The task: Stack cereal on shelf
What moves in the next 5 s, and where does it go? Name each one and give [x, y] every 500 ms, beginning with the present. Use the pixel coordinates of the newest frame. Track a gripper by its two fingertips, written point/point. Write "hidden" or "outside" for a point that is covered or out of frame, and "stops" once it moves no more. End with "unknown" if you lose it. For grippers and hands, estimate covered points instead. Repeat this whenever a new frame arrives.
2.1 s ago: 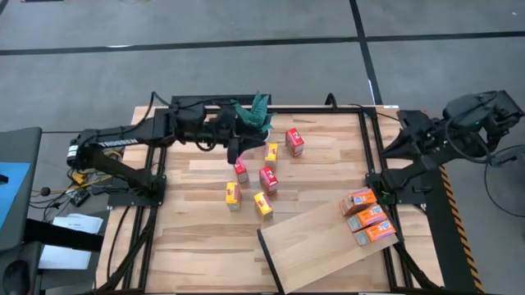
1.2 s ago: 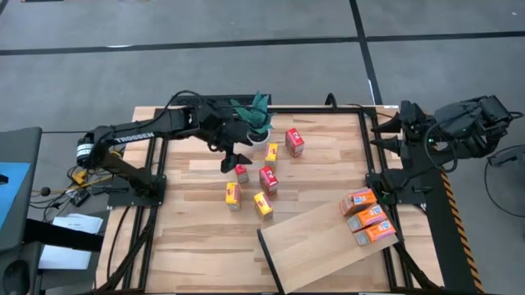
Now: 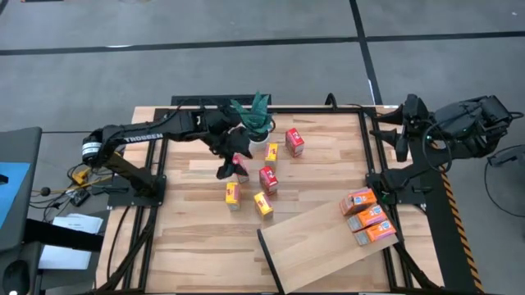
yellow cereal box: [263, 206] [263, 206] [263, 206] [263, 206] [263, 206] [263, 206] [264, 205] [265, 205] [266, 199] [269, 182] [274, 176]
robot's left gripper: [252, 158]/[248, 174] [249, 179]/[243, 196] [242, 192]/[237, 211] [260, 194]/[249, 211] [275, 196]/[260, 210] [276, 202]/[262, 214] [274, 202]/[262, 213] [272, 200]/[265, 209] [271, 198]/[266, 206] [269, 176]/[268, 186] [276, 170]/[277, 182]

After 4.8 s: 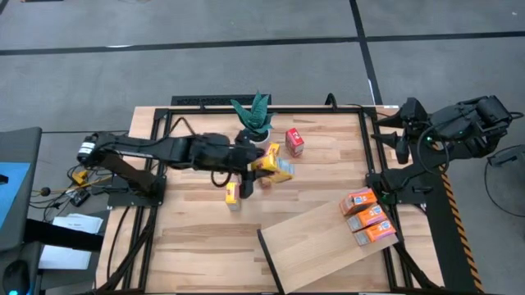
yellow cereal box: [273, 168] [276, 188] [244, 213] stops
yellow cereal box: [233, 196] [233, 196] [215, 187] hidden [212, 185] stops
robot's left gripper: [272, 162]/[274, 173] [276, 179]/[277, 192] [280, 197]/[281, 211] [227, 181]/[232, 194] [209, 177]/[220, 192] [217, 183]/[225, 195] [232, 198]/[238, 213] [226, 204]/[229, 210] [229, 209]/[231, 213] [229, 214]/[230, 215] [228, 215]/[228, 215]
robot's right gripper: [369, 137]/[373, 123] [349, 150]/[352, 134] [319, 179]/[318, 156] [317, 179]/[317, 156] [315, 173]/[318, 148] [313, 167]/[317, 142] [310, 168]/[314, 146] [306, 171]/[310, 149] [280, 175]/[283, 152] [252, 174]/[255, 157] [249, 190]/[250, 174]

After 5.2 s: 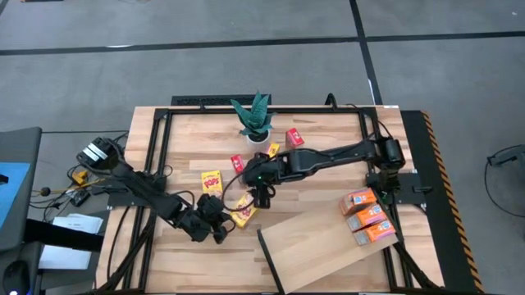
yellow cereal box: [244, 210] [237, 216] [240, 217] [243, 217] [246, 215] [248, 213] [251, 211] stops
robot's left gripper: [232, 217]/[232, 217] [238, 219]/[238, 219] [239, 216]/[239, 216] [243, 216]/[243, 216] [245, 210]/[245, 210] [246, 207]/[246, 207] [250, 203]/[250, 203] stops
robot's right gripper: [247, 192]/[247, 179] [249, 190]/[249, 190] [249, 196]/[248, 187] [252, 198]/[247, 182] [251, 201]/[244, 187] [255, 197]/[245, 180] [259, 198]/[249, 182] [259, 205]/[249, 190] [261, 208]/[250, 193] [255, 209]/[245, 193] [256, 212]/[246, 194]

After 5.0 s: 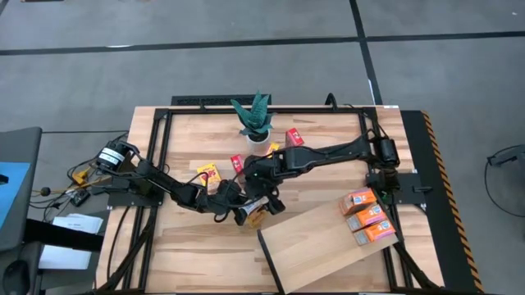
yellow cereal box: [255, 212] [255, 212] [255, 212] [256, 211] [260, 197] [267, 166] [275, 135] [271, 134] [268, 134] [264, 134] [260, 136]
robot's left gripper: [252, 199]/[252, 199] [252, 199]/[252, 199] [252, 200]/[252, 200] [252, 199]/[252, 199] [251, 200]/[254, 204] [250, 172]/[254, 184] [245, 151]/[247, 168] [254, 135]/[258, 158] [255, 139]/[256, 162] [258, 137]/[259, 161] [260, 139]/[261, 163]
robot's right gripper: [256, 212]/[246, 194] [256, 214]/[246, 196] [256, 212]/[248, 198] [254, 210]/[249, 201] [261, 201]/[256, 192] [273, 165]/[269, 153] [295, 127]/[291, 111] [289, 136]/[284, 120] [287, 134]/[282, 117] [282, 137]/[277, 121] [273, 142]/[269, 126]

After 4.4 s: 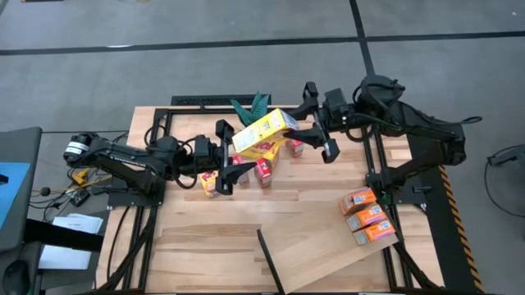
yellow cereal box: [265, 134] [260, 135] [256, 137] [255, 137] [254, 136] [252, 133] [250, 135] [249, 141] [267, 152] [297, 166] [313, 197]
robot's left gripper: [256, 138]/[257, 162] [261, 140]/[261, 164] [259, 139]/[259, 157] [259, 139]/[260, 152] [258, 137]/[259, 150] [255, 137]/[256, 149] [254, 137]/[254, 149] [253, 147]/[253, 159] [261, 151]/[262, 164] [287, 166]/[288, 179] [300, 196]/[301, 207]
robot's right gripper: [284, 135]/[279, 119] [273, 141]/[269, 126] [273, 142]/[269, 126] [273, 142]/[268, 124] [281, 135]/[276, 116] [378, 56]/[388, 35] [356, 66]/[364, 46] [336, 131]/[339, 111] [386, 149]/[386, 133] [388, 149]/[388, 138] [384, 159]/[384, 149]

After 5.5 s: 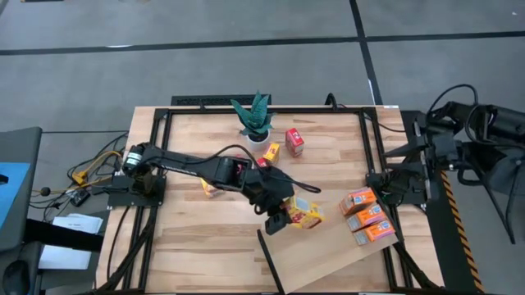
yellow cereal box: [302, 213] [290, 220] [294, 226] [302, 231] [304, 237] [291, 244] [286, 245] [287, 242] [286, 237] stops
robot's left gripper: [290, 212]/[292, 221] [278, 219]/[280, 228] [275, 228]/[277, 238] [303, 236]/[304, 247] [289, 232]/[290, 242] [280, 243]/[279, 254] [275, 231]/[273, 248] [283, 229]/[281, 246] [272, 214]/[272, 232] [262, 213]/[262, 231] [253, 216]/[253, 234]
robot's right gripper: [382, 166]/[381, 156] [372, 166]/[372, 156] [362, 164]/[363, 154] [360, 162]/[361, 152] [360, 162]/[360, 154] [356, 172]/[357, 162] [356, 175]/[357, 164] [356, 177]/[357, 164] [311, 198]/[314, 179] [287, 226]/[290, 204] [272, 233]/[278, 212]

